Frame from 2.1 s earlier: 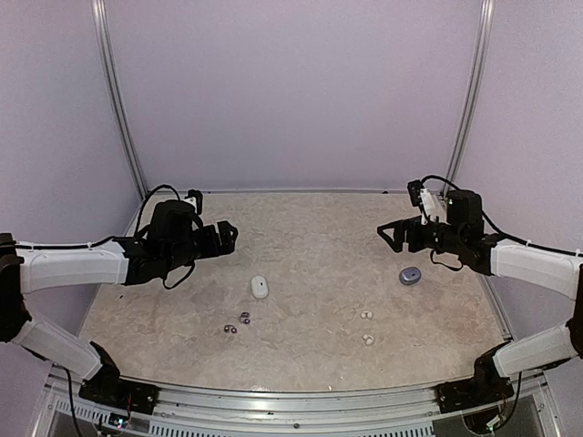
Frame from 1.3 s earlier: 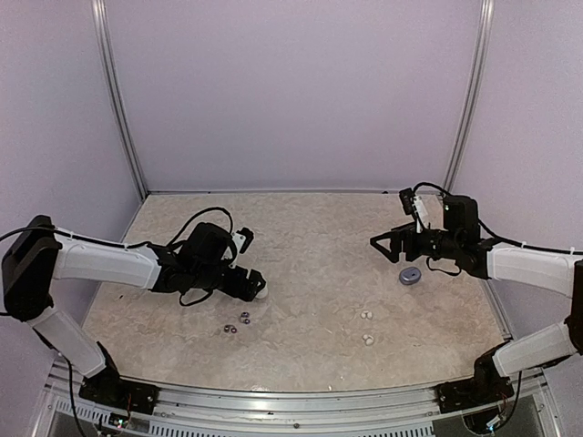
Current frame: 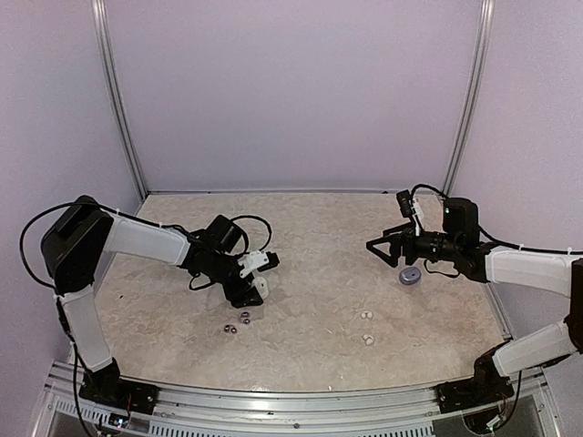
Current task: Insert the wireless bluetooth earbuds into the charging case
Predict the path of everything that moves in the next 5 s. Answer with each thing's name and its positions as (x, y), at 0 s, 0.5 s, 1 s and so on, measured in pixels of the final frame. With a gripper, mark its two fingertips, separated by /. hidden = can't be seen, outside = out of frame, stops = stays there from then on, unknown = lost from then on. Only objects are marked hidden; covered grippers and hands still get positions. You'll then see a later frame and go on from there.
white charging case: (260, 287) (261, 287) (269, 289) (292, 284) (300, 300) (305, 309) (305, 310) (318, 280) (334, 245) (331, 251) (328, 255)
robot's left gripper: (252, 281)/(260, 303) (256, 278)/(262, 299) (263, 281)/(269, 302) (287, 278)/(295, 296) (297, 298)/(304, 311) (304, 309)/(311, 320) (303, 312)/(311, 321) (274, 234)/(282, 259) (253, 219)/(257, 272) (306, 249)/(310, 286) (312, 251)/(316, 275)
robot's right gripper: (368, 246)/(384, 235) (368, 247)/(384, 236) (364, 259)/(380, 239) (338, 300)/(350, 262) (316, 318)/(319, 283) (313, 319)/(312, 301) (311, 319)/(310, 307) (320, 293)/(322, 280) (337, 251)/(340, 236) (334, 262)/(334, 246) (330, 266)/(330, 251)

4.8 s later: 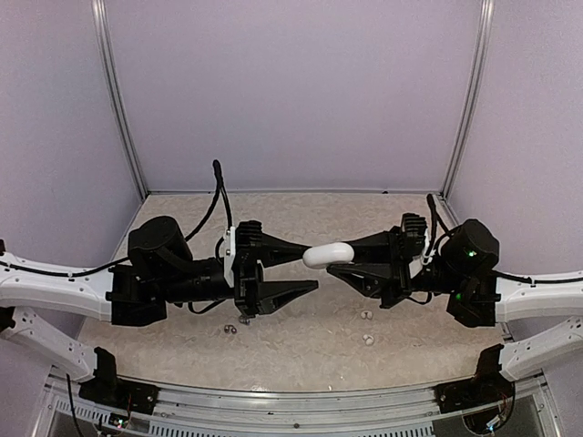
white charging case: (328, 255) (329, 255) (314, 255) (310, 266) (309, 269) (310, 263) (312, 256) (309, 261) stops
robot's left gripper: (312, 251)/(317, 283) (314, 253)/(316, 267) (300, 251)/(302, 264) (293, 266)/(294, 278) (295, 271)/(296, 283) (279, 250)/(284, 284) (297, 256)/(300, 286) (311, 257)/(314, 280) (312, 258)/(314, 278) (313, 262)/(314, 277) (313, 265)/(314, 279)
robot's right gripper: (331, 265)/(330, 250) (331, 266)/(331, 251) (336, 276)/(336, 238) (322, 280)/(322, 253) (321, 283)/(320, 265) (323, 274)/(324, 262) (326, 264)/(325, 251) (323, 270)/(322, 257) (323, 271)/(322, 258) (323, 272)/(322, 258) (318, 280)/(317, 242)

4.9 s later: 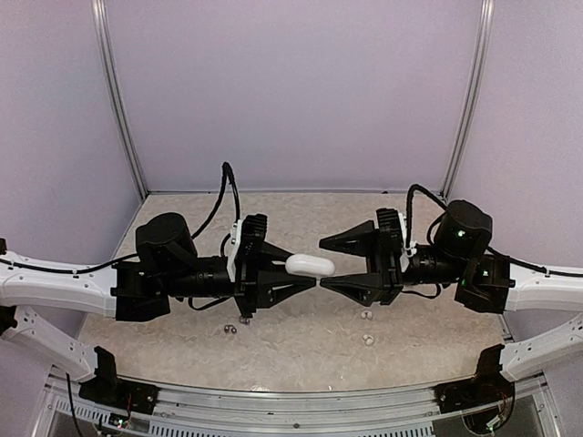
white charging case: (310, 266) (309, 264) (309, 263) (310, 267) (311, 271) (312, 272) (309, 269) (309, 263) (296, 269) (289, 272) (288, 272)
robot's left gripper: (313, 265)/(314, 279) (311, 261)/(313, 275) (312, 262)/(314, 277) (313, 267)/(315, 282) (314, 269)/(315, 284) (314, 274)/(315, 289) (311, 273)/(312, 286) (309, 267)/(310, 279) (295, 276)/(297, 287) (288, 278)/(290, 288) (288, 278)/(290, 288)
robot's right gripper: (322, 281)/(321, 244) (316, 276)/(316, 240) (317, 277)/(317, 242) (318, 280)/(317, 245) (320, 276)/(319, 241) (323, 261)/(325, 228) (322, 255)/(327, 224) (323, 268)/(325, 232) (346, 253)/(355, 235) (372, 300)/(380, 296) (376, 323)/(382, 321)

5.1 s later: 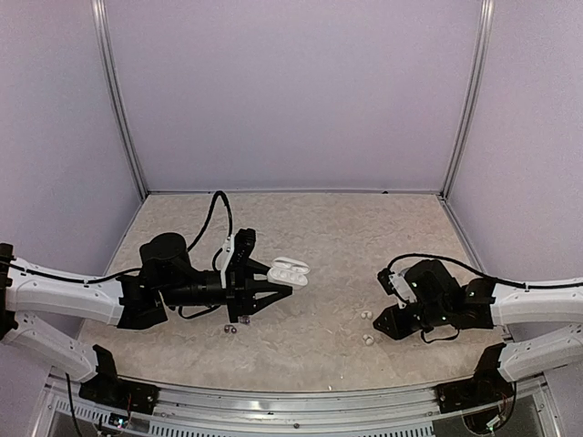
white charging case: (288, 272) (288, 273) (288, 274) (288, 274) (288, 275) (288, 275) (285, 282) (288, 293) (291, 304) (295, 311) (296, 312)
white earbud: (368, 340) (368, 340) (368, 340) (366, 340) (364, 341) (363, 341) (353, 308) (327, 299) (302, 293) (289, 300) (287, 310)
robot's left gripper: (288, 278)/(290, 288) (288, 278)/(290, 288) (288, 279)/(290, 289) (288, 280)/(289, 290) (287, 280)/(289, 291) (287, 280)/(289, 291) (285, 286)/(286, 296) (286, 301)/(285, 313) (293, 307)/(291, 319) (296, 314)/(294, 327) (297, 315)/(295, 328)
robot's right gripper: (375, 324)/(381, 322) (372, 331)/(377, 329) (371, 336)/(377, 333) (368, 337)/(375, 334) (366, 338)/(369, 336) (365, 337)/(365, 337) (359, 292)/(359, 292) (340, 282)/(340, 281) (309, 299)/(309, 299) (297, 305)/(297, 305) (297, 313)/(297, 313)

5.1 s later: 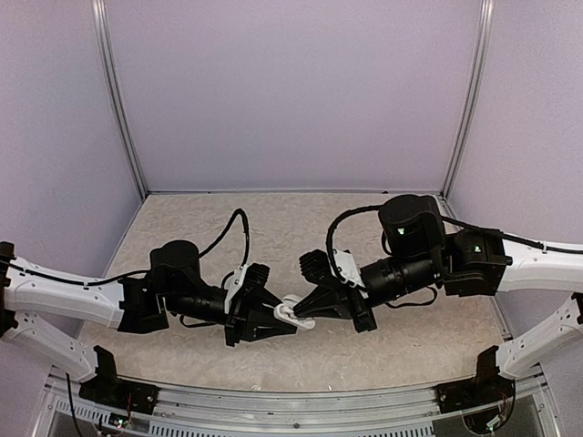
white charging case: (296, 312) (298, 316) (297, 306) (296, 297) stops
white earbud: (287, 311) (287, 316) (287, 306) (287, 297) hidden hidden hidden hidden hidden (285, 294) (286, 296)
robot's left gripper: (297, 315)/(295, 328) (299, 319)/(298, 332) (299, 315)/(298, 328) (297, 303)/(297, 315) (294, 293)/(296, 305) (293, 293)/(295, 305) (293, 292)/(295, 303) (293, 292)/(295, 304) (293, 290)/(294, 302) (294, 295)/(295, 307) (295, 299)/(296, 311)
robot's right gripper: (297, 313)/(297, 313) (295, 319)/(295, 319) (297, 309)/(297, 300) (298, 302)/(298, 290) (295, 283)/(296, 274) (296, 286)/(297, 278) (298, 293)/(300, 280) (297, 301)/(302, 277) (300, 296)/(305, 271) (303, 289)/(309, 265) (301, 295)/(305, 269)

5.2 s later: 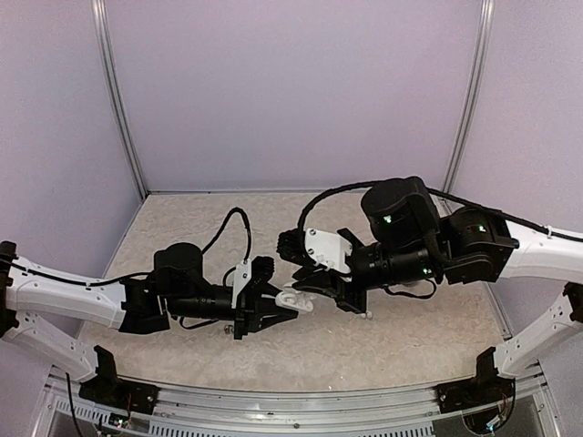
white charging case: (295, 298) (297, 299) (298, 300) (296, 299) (293, 296) (291, 294) (290, 291) (289, 287) stops
white earbud: (286, 299) (287, 300) (288, 300) (286, 299) (283, 297) (281, 295) (280, 293) (280, 289) stops
robot's left gripper: (295, 301)/(296, 313) (296, 301)/(298, 313) (297, 302)/(298, 314) (295, 301)/(297, 312) (292, 296)/(294, 308) (290, 301)/(292, 313) (290, 294)/(292, 306) (289, 289)/(291, 300) stops
robot's right gripper: (296, 287)/(297, 279) (294, 298)/(294, 291) (293, 302)/(294, 295) (293, 298)/(293, 297) (290, 293)/(290, 293) (287, 301)/(287, 300) (286, 306)/(288, 288) (306, 293)/(307, 276) (370, 260)/(376, 254) (370, 291)/(375, 287) (376, 305)/(381, 303)

